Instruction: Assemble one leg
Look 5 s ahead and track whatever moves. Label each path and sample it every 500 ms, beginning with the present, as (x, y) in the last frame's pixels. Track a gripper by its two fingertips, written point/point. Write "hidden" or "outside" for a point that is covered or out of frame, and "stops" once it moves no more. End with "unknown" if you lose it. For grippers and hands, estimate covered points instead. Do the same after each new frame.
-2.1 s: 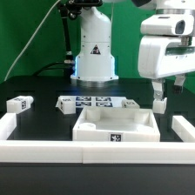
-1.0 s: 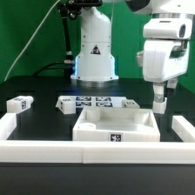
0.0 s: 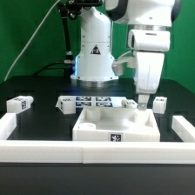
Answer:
white square tabletop: (117, 125) (117, 125) (117, 125) (117, 125) (117, 125) (117, 125) (118, 125) (127, 127) (136, 129) (145, 131) (145, 131)
gripper: (140, 110)/(137, 103) (135, 111)/(131, 104) (124, 115)/(122, 108) (119, 121)/(118, 113) (122, 121)/(122, 115) (122, 118)/(122, 117) (122, 118)/(122, 117) (130, 120)/(130, 119) (133, 120)/(132, 119) (141, 123)/(141, 122) (142, 125)/(140, 120)

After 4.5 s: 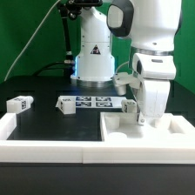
gripper: (141, 123)/(141, 122) (142, 125)/(140, 120) (143, 128)/(138, 117) (145, 114)/(143, 104) (142, 97)/(144, 90) (136, 96)/(153, 92) (138, 95)/(164, 95) (146, 95)/(172, 98) (146, 95)/(172, 98) (144, 95)/(170, 97) (146, 97)/(171, 99)

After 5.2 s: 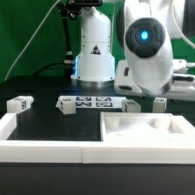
white table leg with tags: (160, 105) (159, 105) (159, 105) (158, 103) (158, 91) (158, 84) (156, 84) (166, 87) (175, 86) (178, 85) (180, 84)
gripper: (146, 100)/(171, 102) (147, 104)/(172, 106) (152, 105)/(166, 106) (154, 105)/(165, 106) (153, 83)/(165, 84) (155, 86)/(167, 86) (151, 80)/(163, 80) (159, 82)/(172, 81) (171, 76)/(183, 75) (173, 75)/(185, 74) (174, 73)/(187, 73)

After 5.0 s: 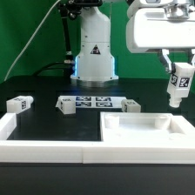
white table leg with tags: (180, 84) (181, 87) (182, 98) (183, 113) (182, 116) (182, 118) stops
gripper: (174, 73)/(187, 73) (172, 76)/(185, 76) (178, 86)/(192, 86) (177, 100)/(191, 100) (175, 106)/(189, 106) (174, 106)/(191, 106) (167, 106)/outside (169, 99)/outside (163, 109)/(193, 107) (164, 106)/outside (167, 108)/outside

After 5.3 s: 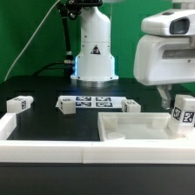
gripper: (174, 107)/outside (181, 106)/(193, 105) (180, 106)/(193, 106) (176, 106)/(193, 107) (175, 105)/(190, 109) (174, 104)/(191, 109) (164, 104)/outside (167, 107)/outside (166, 111)/outside (173, 110)/(189, 108) (174, 109)/(191, 110)

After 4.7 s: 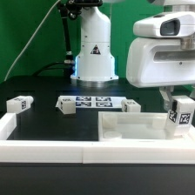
gripper: (174, 110)/(188, 109) (175, 109)/(192, 111) (175, 109)/(190, 112) (180, 109)/(187, 113) (186, 109)/(187, 114) (186, 107)/(190, 116) (177, 107)/outside (166, 109)/outside (163, 110)/outside (172, 111)/(189, 112) (174, 110)/(187, 114)

